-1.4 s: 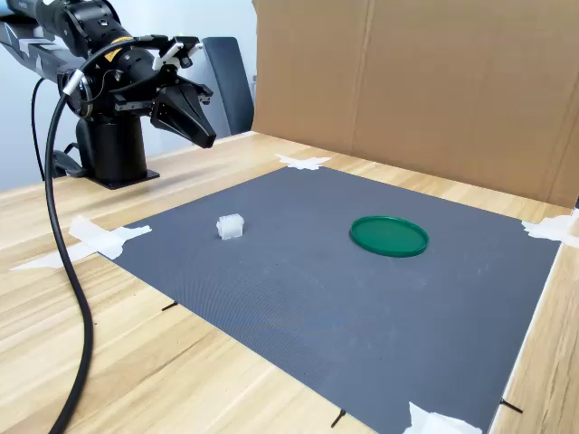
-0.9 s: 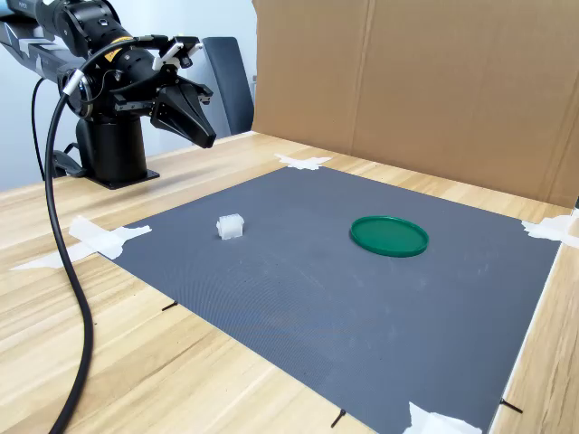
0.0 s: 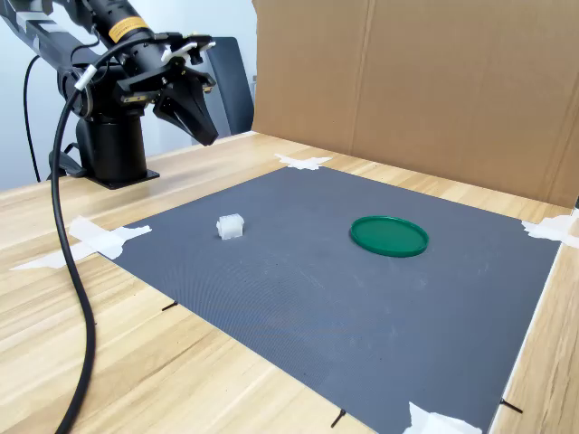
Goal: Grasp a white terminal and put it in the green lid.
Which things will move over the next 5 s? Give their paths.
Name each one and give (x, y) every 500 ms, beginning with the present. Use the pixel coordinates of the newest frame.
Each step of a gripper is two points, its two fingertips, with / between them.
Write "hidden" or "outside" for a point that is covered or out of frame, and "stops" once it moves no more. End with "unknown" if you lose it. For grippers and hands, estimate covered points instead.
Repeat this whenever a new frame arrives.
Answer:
black robot gripper: (208, 142)/(213, 139) (209, 116)/(213, 114) (210, 91)/(214, 89) (221, 70)/(226, 69) (241, 54)/(245, 52) (250, 65)/(255, 63) (234, 87)/(237, 84) (221, 115)/(223, 112) (216, 166)/(218, 162) (227, 195)/(219, 181) (225, 220)/(219, 208)

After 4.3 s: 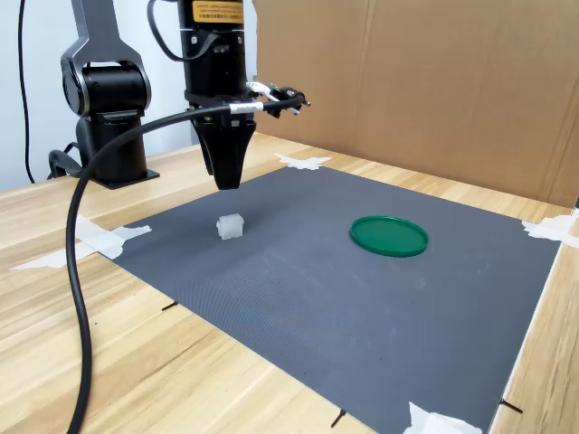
white terminal block: (230, 226) (231, 226) (233, 225) (291, 183) (357, 183) (384, 207) (383, 221) stops
black robot gripper: (228, 187)/(219, 173) (225, 212)/(219, 199) (223, 236)/(219, 225) (281, 197)/(276, 190) (347, 196)/(340, 189) (374, 221)/(366, 213) (384, 228)/(368, 214) (357, 148)/(345, 138) (287, 39)/(285, 37) (214, 34)/(218, 30) (193, 94)/(197, 91)

